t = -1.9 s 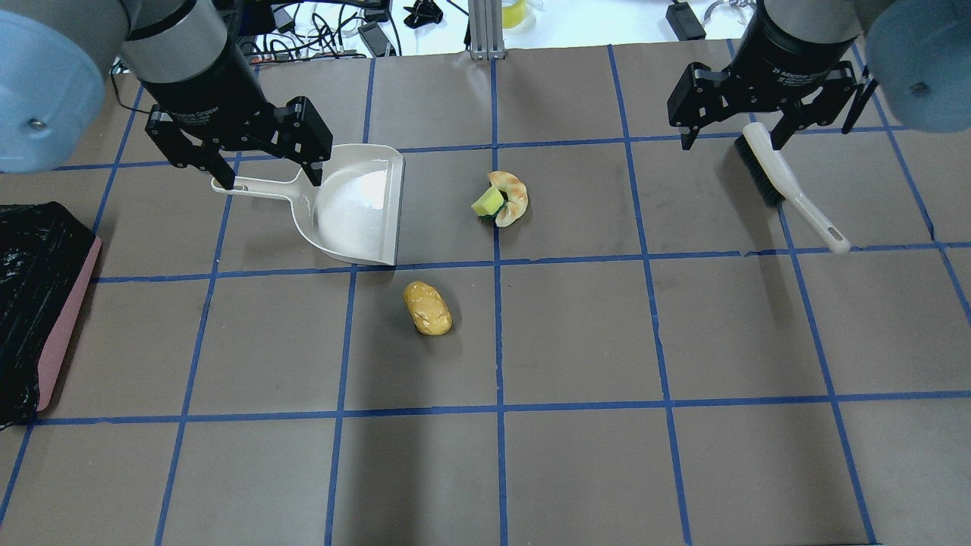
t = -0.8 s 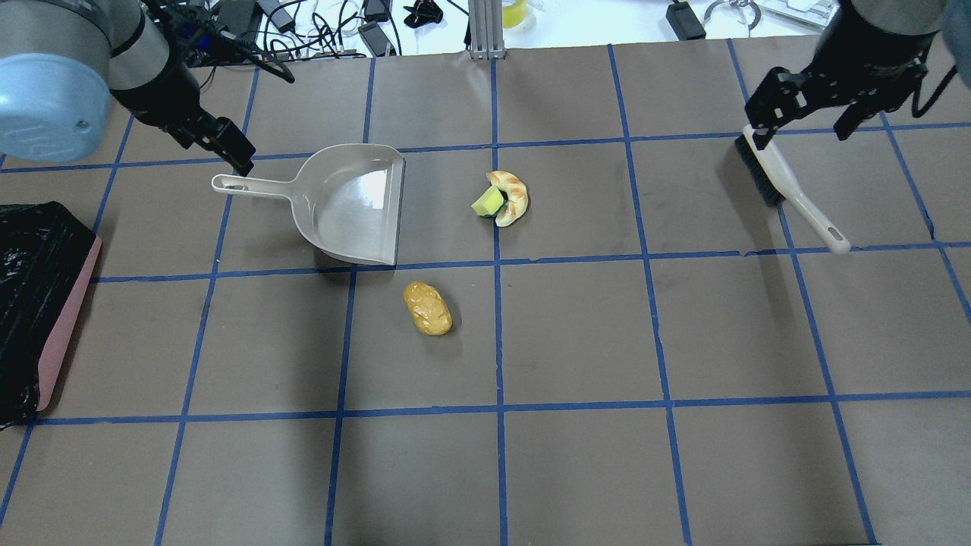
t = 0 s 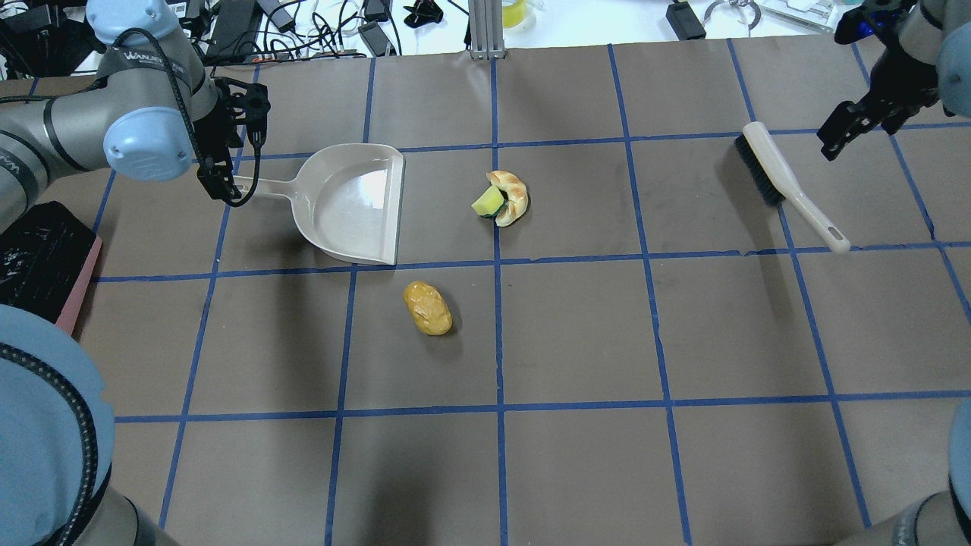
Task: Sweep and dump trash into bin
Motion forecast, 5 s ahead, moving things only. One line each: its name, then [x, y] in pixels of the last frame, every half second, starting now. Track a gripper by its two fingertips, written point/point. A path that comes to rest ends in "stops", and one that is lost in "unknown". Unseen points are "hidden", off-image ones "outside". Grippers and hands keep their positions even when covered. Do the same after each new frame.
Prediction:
white dustpan: [337, 202] [337, 202] [337, 202] [337, 202] [339, 201] [344, 199] [356, 202] stops
white hand brush with black bristles: [786, 182] [786, 182] [786, 182] [786, 182] [785, 183] [781, 185] [779, 179] [724, 170] [627, 188] [573, 207] [540, 218]
robot's left gripper: [238, 153]/[236, 200] [252, 171]/[240, 215] [255, 171]/[245, 214] [255, 179]/[249, 215] [255, 194]/[253, 209] [259, 189]/[257, 204] [275, 189]/[273, 205] stops
robot's right gripper: [827, 157]/[883, 134] [797, 205]/[845, 184] [784, 232]/[829, 212] [795, 237]/[825, 223] [799, 234]/[823, 224] [802, 233]/[821, 225] [803, 227]/[817, 223] [733, 213]/[749, 211] [620, 235]/[637, 234] [566, 261]/[583, 261] [535, 273]/[551, 274]

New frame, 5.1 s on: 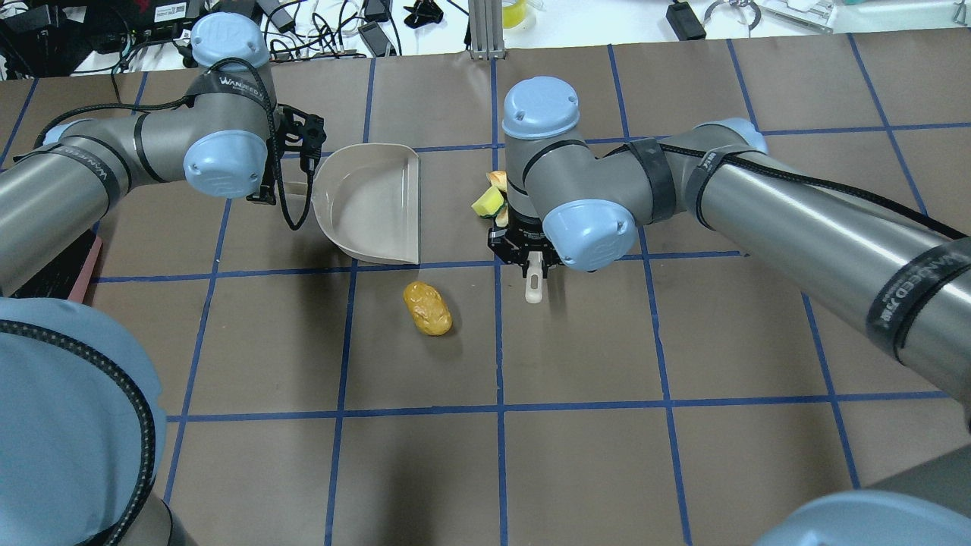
white dustpan: [355, 202] [355, 202] [355, 202] [355, 202] [353, 202] [344, 211] [328, 244] [322, 281] [325, 304] stops
white hand brush with black bristles: [531, 221] [491, 224] [436, 222] [391, 235] [382, 244] [414, 232] [472, 211] [508, 243] [492, 301] [469, 328] [449, 325]
yellow-green sponge piece: [487, 202] [470, 199] hidden hidden [363, 164] hidden [328, 217] [328, 241] [331, 265] stops
curved croissant: [508, 197] hidden hidden [400, 170] [390, 170] hidden [352, 232] [352, 255] [355, 278] stops
robot's left gripper: [272, 190]/[270, 206] [274, 191]/[272, 207] [273, 191]/[272, 207] [274, 189]/[272, 205] [274, 189]/[272, 205] [264, 187]/[261, 203] [236, 223]/[233, 239] [229, 267]/[226, 285] [231, 295]/[228, 314] stops
robot's right gripper: [526, 274]/[542, 275] [485, 273]/[501, 275] [417, 272]/[431, 275] [358, 280]/[373, 285] [339, 295]/[354, 300] [381, 274]/[397, 279] [463, 247]/[481, 249] [501, 300]/[521, 302] [474, 353]/[493, 357] [447, 381]/[465, 385] [433, 378]/[450, 381]

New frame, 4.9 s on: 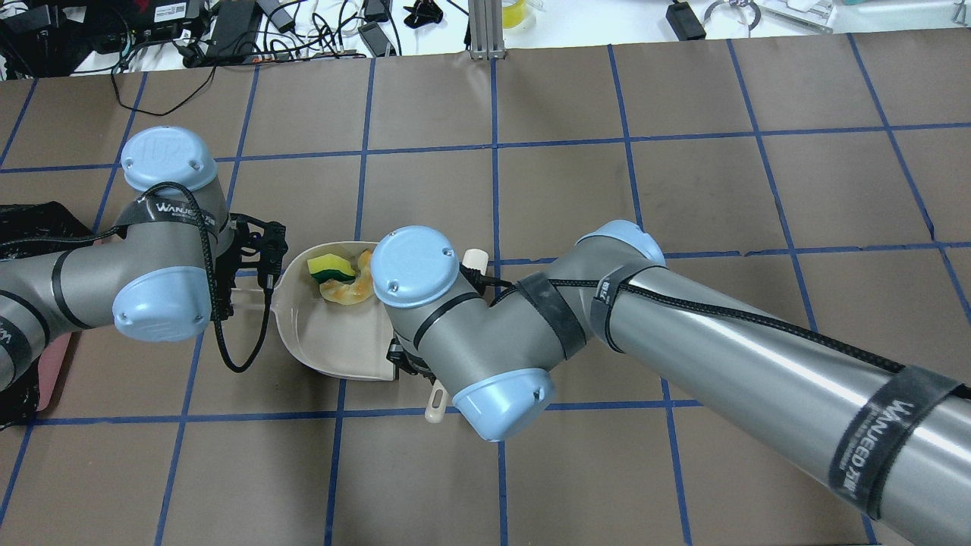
white dustpan: [325, 308] [325, 308] [325, 308] [326, 304] [330, 286] [333, 270] [314, 258] [224, 249] [133, 240] [27, 256] [3, 262]
white hand brush with black bristles: [458, 329] [421, 313] [366, 296] [371, 299] [391, 290] [422, 274] [486, 238] [596, 191] [707, 143] [757, 139] [768, 156]
yellow-green sponge piece: [331, 268] [329, 268] hidden hidden hidden hidden [303, 234] [211, 226] [119, 218] [14, 238] hidden
curved croissant: [354, 282] [354, 282] hidden hidden hidden hidden [316, 243] [229, 237] [141, 231] [35, 252] hidden
yellow potato-like lump: hidden hidden hidden hidden hidden hidden [358, 229] [266, 216] [175, 204] [67, 220] hidden
robot's left gripper: [231, 297]/[228, 316] [232, 298]/[229, 317] [232, 296]/[229, 315] [238, 293]/[235, 311] [249, 279]/[247, 298] [241, 264]/[239, 283] [238, 255]/[236, 273] [170, 238]/[168, 257] [51, 235]/[48, 255] outside outside
robot's right gripper: [437, 381]/[455, 384] [398, 362]/[414, 365] [346, 347]/[362, 350] [352, 350]/[369, 353] [367, 347]/[383, 350] [403, 329]/[420, 331] [475, 292]/[494, 293] [581, 231]/[600, 230] [720, 184]/[738, 183] [762, 188]/[779, 187] [776, 204]/[793, 202]

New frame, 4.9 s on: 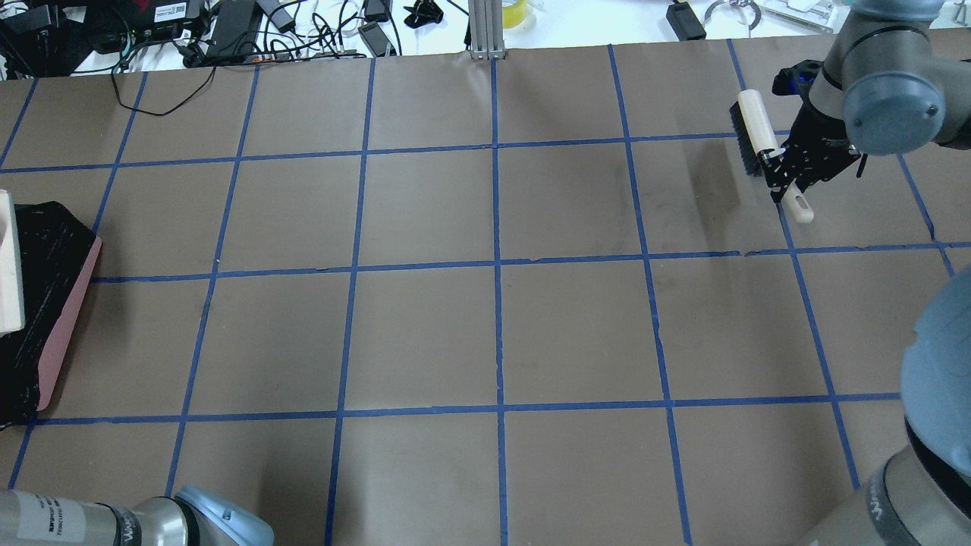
white dustpan: [3, 262] hidden hidden hidden hidden [2, 228] [77, 213] [180, 193] [284, 173] [323, 172] [329, 180]
white hand brush with black bristles: [766, 152] [772, 168] [774, 177] [774, 183] [776, 188] [786, 196] stops
robot's left gripper: outside outside outside outside outside outside outside [69, 155]/[64, 174] [221, 155]/[218, 170] [249, 167]/[245, 182] [259, 172]/[255, 191]
robot's right gripper: [774, 199]/[791, 198] [779, 215]/[796, 213] [781, 224]/[797, 223] [781, 227]/[798, 225] [768, 221]/[820, 215] [772, 216]/[830, 209] [804, 179]/[873, 176] [782, 111]/[861, 114] [706, 107]/[785, 114] [689, 118]/[770, 125] [675, 134]/[755, 136]

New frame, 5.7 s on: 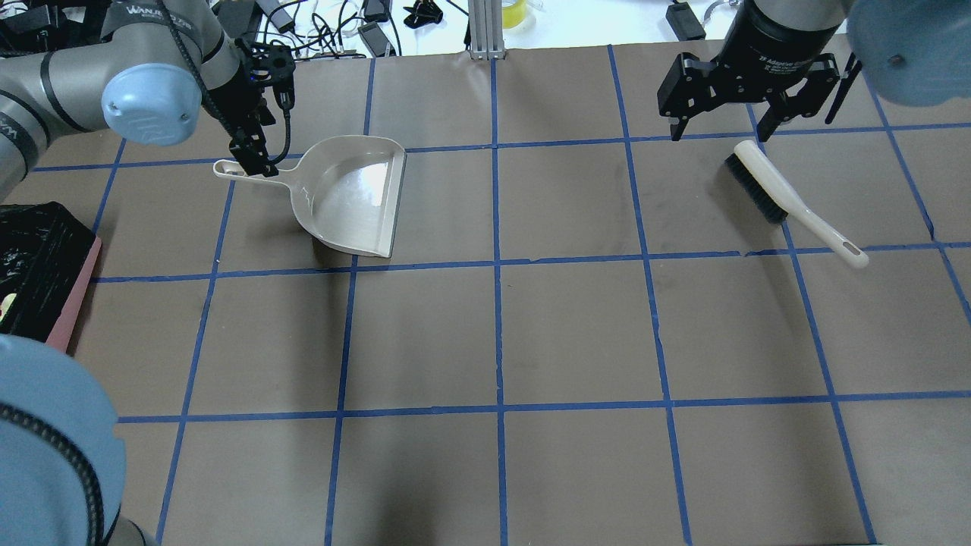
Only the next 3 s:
robot's left gripper: [270, 128]/[274, 175] [280, 121]/[320, 161] [246, 138]/[314, 161] [208, 151]/[284, 162] [195, 155]/[273, 161] stops
robot's right gripper: [676, 135]/[755, 137] [674, 145]/[753, 147] [674, 149]/[753, 150] stops

